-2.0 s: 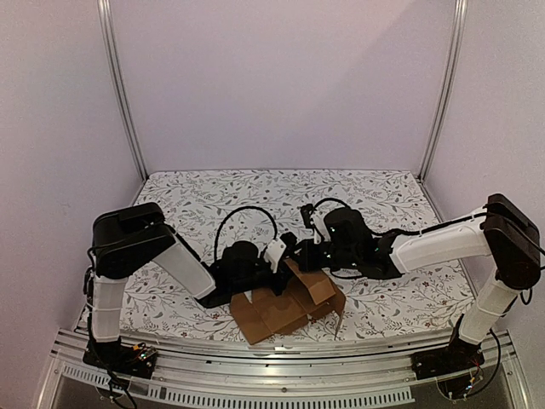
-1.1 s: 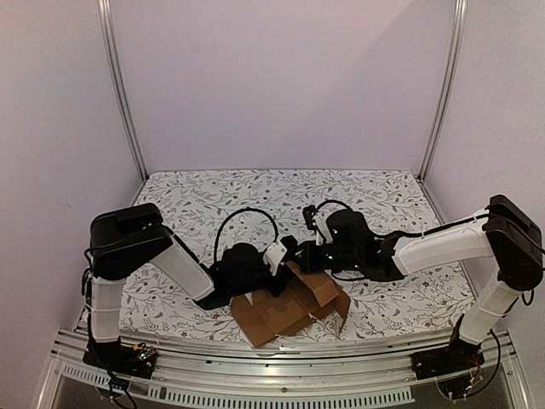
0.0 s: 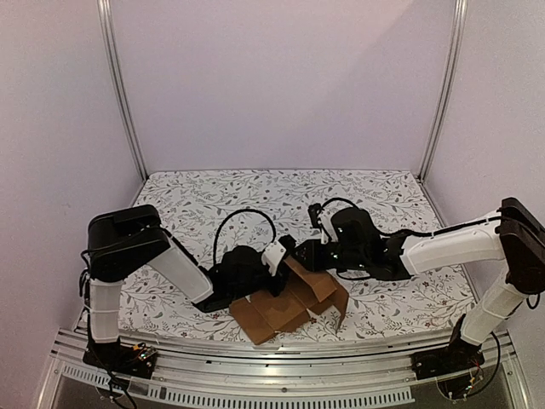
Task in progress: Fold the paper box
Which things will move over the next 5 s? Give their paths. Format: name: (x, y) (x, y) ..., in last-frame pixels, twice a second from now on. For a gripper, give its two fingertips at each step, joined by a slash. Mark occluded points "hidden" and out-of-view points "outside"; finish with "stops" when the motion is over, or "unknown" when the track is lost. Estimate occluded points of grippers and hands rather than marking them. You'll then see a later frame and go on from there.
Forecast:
brown cardboard box: (287, 299) (282, 288) (285, 288) (282, 289) (282, 290) (281, 291) (281, 288) (280, 274) (276, 251) (271, 236) (269, 233)
robot's left gripper: (294, 262)/(295, 263) (276, 249)/(277, 249) (269, 251)/(270, 251) (259, 256)/(260, 256) (259, 258)/(260, 258) (259, 260)/(260, 261) (260, 261)/(261, 262) (254, 243)/(255, 243) (247, 226)/(248, 226) (243, 216)/(243, 216) (247, 217)/(248, 217)
robot's right gripper: (292, 253)/(298, 252) (308, 249)/(325, 247) (302, 236)/(322, 239) (301, 253)/(321, 257) (294, 252)/(310, 257) (290, 251)/(296, 254) (290, 250)/(297, 254) (305, 229)/(318, 235) (343, 213)/(356, 220) (340, 216)/(352, 225) (307, 215)/(315, 225)

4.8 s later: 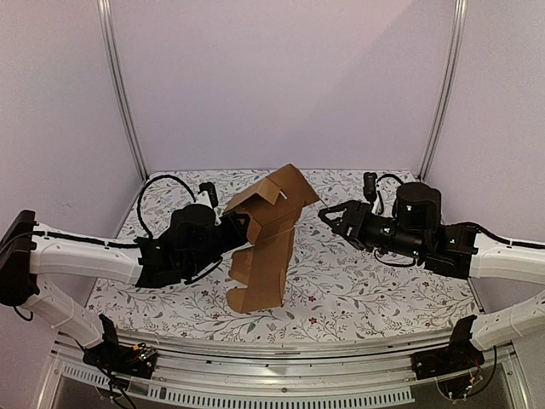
brown cardboard box: (268, 234) (269, 231) (270, 227) (269, 231) (268, 236) (267, 240) (263, 244) (259, 249) (257, 251) (257, 255) (255, 255)
robot's right gripper: (320, 213)/(330, 223) (298, 211)/(306, 222) (290, 212)/(294, 219) (290, 217)/(293, 220) (299, 222)/(306, 231) (329, 233)/(341, 237) (323, 215)/(336, 211) (305, 219)/(316, 211) (293, 221)/(305, 213) (283, 224)/(296, 216) (275, 231)/(290, 221)

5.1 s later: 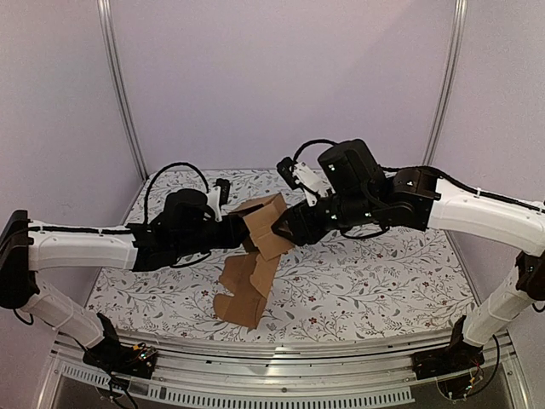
brown cardboard box: (255, 256) (251, 257) (251, 256) (254, 260) (261, 265) (277, 269) (278, 269) (278, 280) (272, 288) (271, 297) (273, 302)
robot's left gripper: (251, 225)/(252, 225) (247, 229)/(248, 229) (246, 229)/(247, 229) (246, 232)/(247, 232) (245, 238)/(248, 238) (246, 243)/(262, 240) (228, 236)/(249, 234) (214, 229)/(234, 231) (232, 240)/(242, 241) (238, 252)/(241, 253) (246, 259)/(248, 259)
robot's right gripper: (274, 229)/(290, 218) (271, 229)/(290, 220) (269, 234)/(289, 225) (273, 232)/(289, 225) (277, 234)/(284, 231) (284, 233)/(285, 233) (277, 235)/(278, 235) (274, 249)/(275, 249) (259, 255)/(260, 254) (257, 267)/(258, 267) (255, 272)/(259, 267)

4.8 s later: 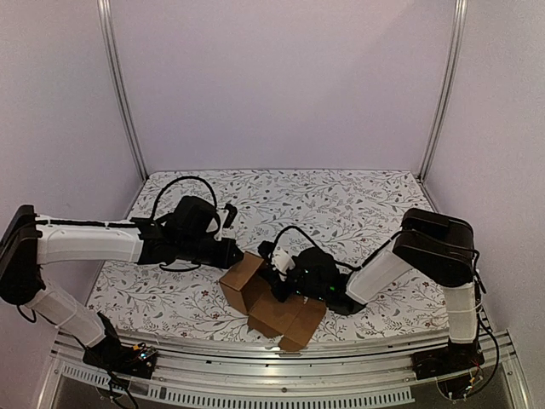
brown cardboard box: (272, 301) (275, 303) (275, 303) (275, 303) (277, 301) (276, 302) (274, 302) (279, 300) (279, 301) (295, 300) (337, 284)
robot's left gripper: (241, 257)/(243, 257) (248, 259)/(250, 260) (247, 260)/(249, 260) (247, 260)/(250, 260) (248, 260)/(251, 260) (249, 258)/(251, 259) (240, 259)/(249, 261) (228, 240)/(241, 241) (223, 239)/(236, 241) (205, 224)/(217, 226) (180, 209)/(195, 211)
robot's right gripper: (257, 272)/(259, 270) (253, 272)/(258, 265) (255, 269)/(256, 269) (254, 270)/(254, 269) (252, 272)/(257, 266) (254, 268)/(254, 268) (252, 271)/(258, 265) (263, 275)/(270, 267) (267, 270)/(267, 269) (274, 270)/(274, 269) (310, 259)/(310, 257)

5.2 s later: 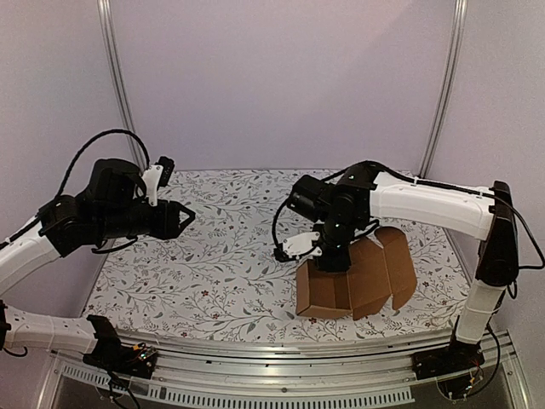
brown cardboard box: (354, 277) (336, 276) (329, 279) (327, 281) (327, 282) (327, 282) (327, 282) (325, 282) (316, 278) (313, 274) (307, 277)
robot's left gripper: (179, 213)/(194, 216) (180, 229)/(195, 233) (178, 229)/(194, 234) (185, 230)/(202, 235) (209, 237)/(225, 242) (214, 238)/(230, 242) (217, 239)/(232, 244) (216, 241)/(231, 246) (211, 238)/(226, 243) (215, 234)/(229, 240) (239, 244)/(252, 254)
robot's right gripper: (322, 268)/(322, 267) (315, 269)/(314, 268) (316, 280)/(315, 272) (317, 275)/(313, 238) (336, 215)/(357, 177) (345, 225)/(376, 209) (338, 245)/(362, 238) (335, 256)/(347, 252) (331, 248)/(331, 248) (322, 244)/(322, 244) (306, 248)/(306, 247)

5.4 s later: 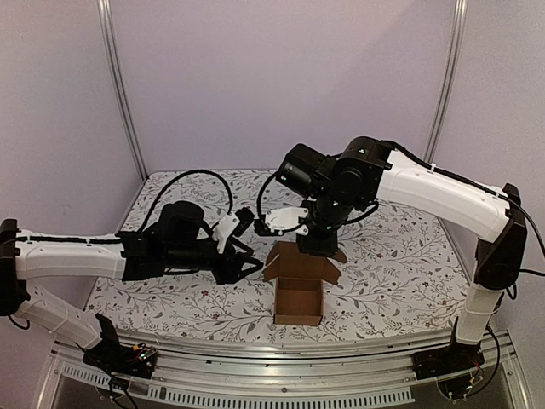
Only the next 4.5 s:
brown cardboard box: (301, 281) (301, 282) (301, 283) (300, 282) (298, 280) (297, 279) (295, 279) (294, 278) (291, 277) (290, 275)
robot's left gripper: (253, 254)/(262, 266) (264, 264)/(270, 275) (271, 267)/(274, 273) (272, 270)/(272, 270) (269, 267)/(269, 267) (267, 267)/(267, 267) (265, 266)/(265, 266) (264, 265)/(264, 265) (262, 265)/(262, 265) (260, 261)/(260, 261)
robot's right gripper: (303, 250)/(303, 250) (302, 252)/(302, 252) (302, 252)/(302, 251) (302, 253)/(303, 247) (315, 246)/(329, 217) (344, 257)/(372, 234) (326, 267)/(342, 257) (319, 269)/(326, 265) (322, 270)/(324, 268) (321, 267)/(321, 267)

